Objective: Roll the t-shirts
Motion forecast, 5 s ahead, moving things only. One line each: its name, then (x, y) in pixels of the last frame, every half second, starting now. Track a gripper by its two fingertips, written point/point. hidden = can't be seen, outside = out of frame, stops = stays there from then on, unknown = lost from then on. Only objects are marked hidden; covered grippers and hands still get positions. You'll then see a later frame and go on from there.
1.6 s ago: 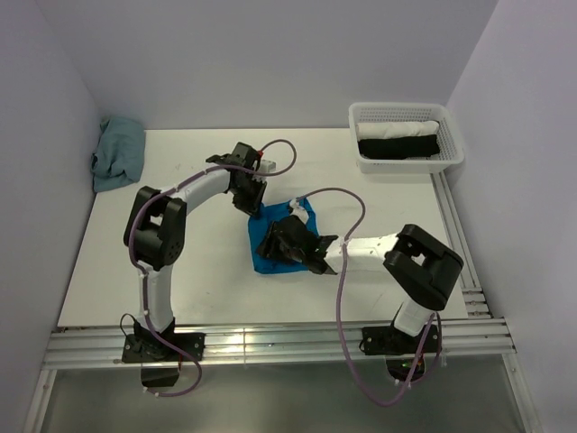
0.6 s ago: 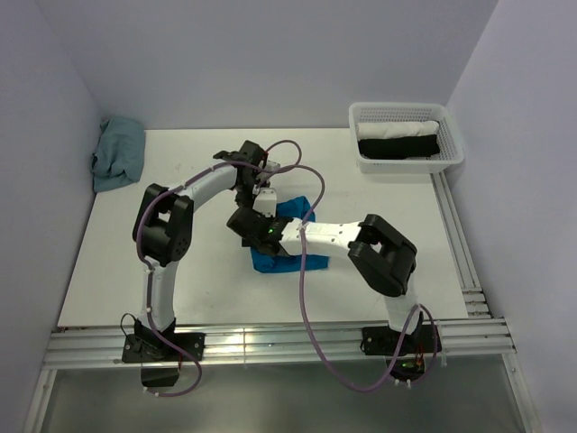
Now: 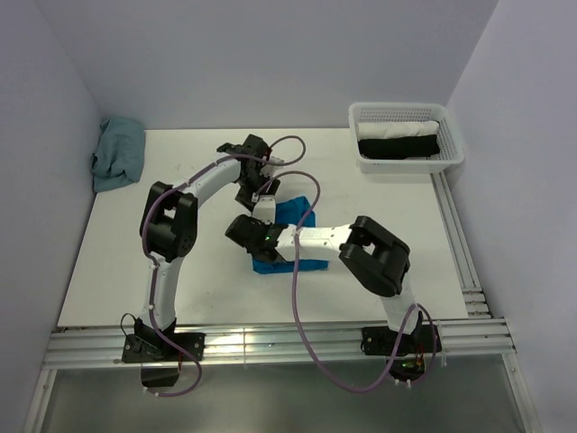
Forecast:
bright blue t-shirt: (288, 237) (288, 237) (288, 236) (286, 237) (285, 237) (285, 237) (286, 238) (287, 238) (288, 239) (274, 239) (268, 240)
robot's left gripper: (253, 211)/(267, 216) (247, 202)/(263, 205) (255, 217)/(268, 219) (263, 218)/(264, 218) (262, 221)/(263, 221) (260, 220)/(262, 220) (261, 220)/(262, 220) (256, 216)/(268, 221) (253, 197)/(270, 203) (247, 212)/(262, 217) (242, 217)/(256, 221)
robot's right gripper: (256, 243)/(262, 243) (268, 242)/(272, 244) (262, 239)/(265, 241) (261, 241)/(268, 245) (265, 267)/(275, 270) (261, 253)/(276, 254) (247, 238)/(262, 237) (256, 244)/(271, 243) (265, 248)/(279, 247) (258, 243)/(263, 245) (253, 245)/(258, 248)

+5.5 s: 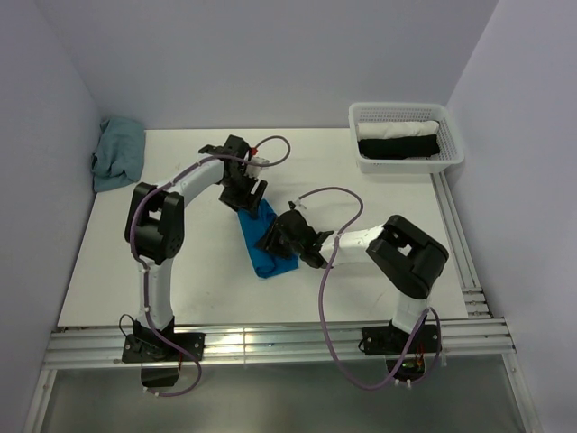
robot's left gripper: (238, 211)/(255, 217) (237, 217)/(259, 221) (255, 217)/(255, 217) (257, 219)/(257, 219) (257, 219)/(257, 219) (257, 219)/(257, 219) (254, 217)/(261, 219) (253, 200)/(273, 206) (247, 206)/(265, 209) (254, 214)/(271, 215) (261, 214)/(267, 215)
robot's right gripper: (258, 245)/(266, 248) (258, 246)/(265, 249) (254, 245)/(263, 249) (260, 258)/(271, 262) (263, 267)/(276, 268) (243, 236)/(259, 235) (248, 243)/(262, 241) (256, 247)/(271, 245) (264, 243)/(275, 244) (262, 238)/(269, 241) (261, 234)/(271, 239)

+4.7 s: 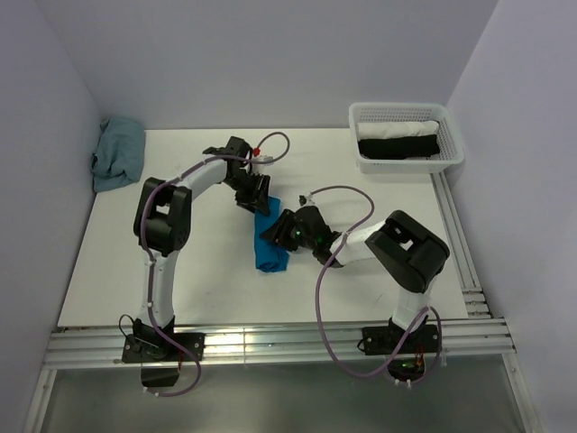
bright blue t-shirt: (270, 235) (270, 235) (270, 235) (266, 235) (275, 223) (285, 210) (303, 191) (396, 121) (402, 142) stops
robot's left gripper: (260, 214)/(268, 214) (262, 213)/(267, 215) (262, 214)/(268, 215) (262, 213)/(267, 215) (262, 213)/(269, 214) (257, 184)/(275, 188) (217, 149)/(236, 152) (216, 164)/(234, 166) (218, 164)/(234, 167) stops
robot's right gripper: (261, 237)/(268, 240) (266, 234)/(279, 240) (265, 231)/(283, 237) (257, 228)/(275, 234) (265, 231)/(265, 231) (272, 227)/(276, 229) (301, 182)/(305, 185) (401, 114)/(403, 119) (402, 139)/(404, 144) (403, 140)/(404, 145) (400, 138)/(403, 151)

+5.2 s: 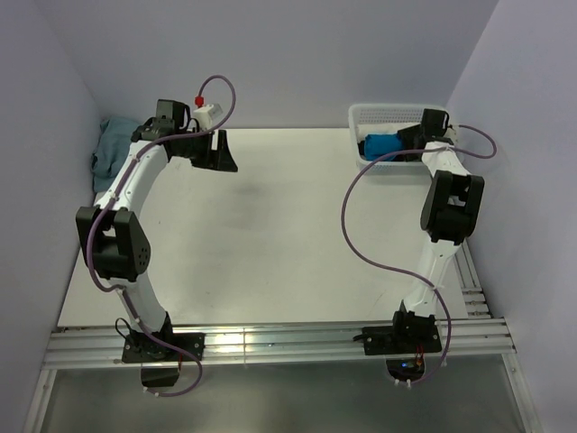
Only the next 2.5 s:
bright blue t-shirt: (401, 147) (400, 151) (401, 155) (402, 160) stops
robot's left gripper: (222, 167)/(237, 169) (224, 164)/(239, 166) (226, 165)/(241, 166) (228, 165)/(242, 167) (229, 166)/(243, 167) (212, 160)/(228, 161)
robot's right gripper: (398, 138)/(402, 152) (396, 141)/(400, 156) (398, 148)/(402, 163) (399, 150)/(404, 166) (402, 145)/(407, 161) (367, 137)/(379, 152)

